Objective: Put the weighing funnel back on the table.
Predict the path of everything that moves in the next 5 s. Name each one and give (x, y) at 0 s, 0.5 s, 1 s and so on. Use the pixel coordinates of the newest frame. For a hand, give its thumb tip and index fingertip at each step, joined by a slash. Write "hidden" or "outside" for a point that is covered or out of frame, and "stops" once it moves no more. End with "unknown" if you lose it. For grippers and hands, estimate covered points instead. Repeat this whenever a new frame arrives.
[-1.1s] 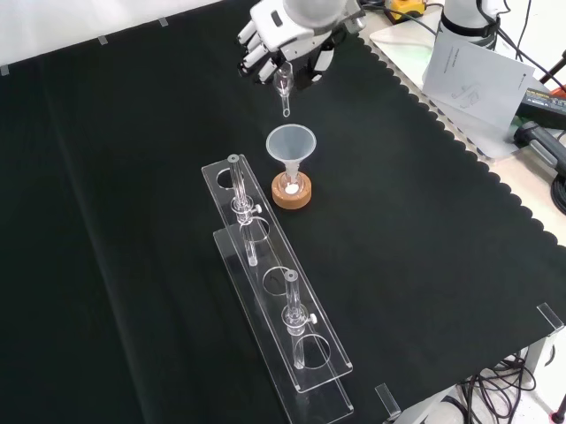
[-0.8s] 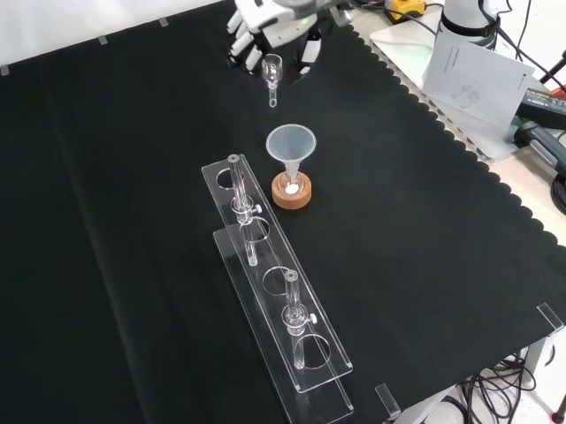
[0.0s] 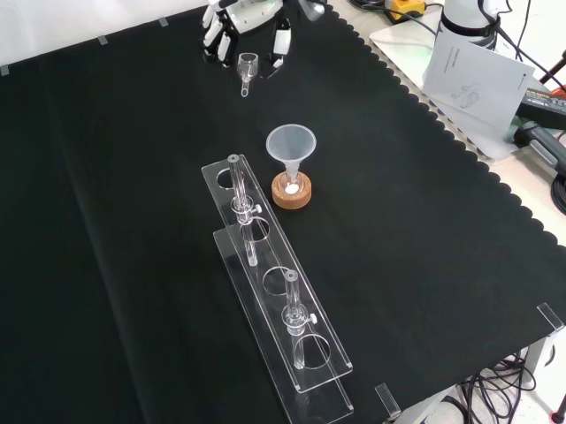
glass weighing funnel: (248, 70) (233, 85) (222, 109) (216, 134) (214, 151) (212, 160) (213, 159) (212, 163) (214, 166) (215, 169) (215, 171)
five-fingered robot hand: (266, 75)/(229, 67) (252, 88)/(215, 83) (241, 112)/(203, 108) (235, 137)/(198, 135) (232, 153)/(195, 153) (231, 161)/(195, 162) (231, 161)/(195, 161) (229, 164)/(194, 165) (231, 167)/(196, 169) (234, 161)/(187, 164) (236, 153)/(176, 156)

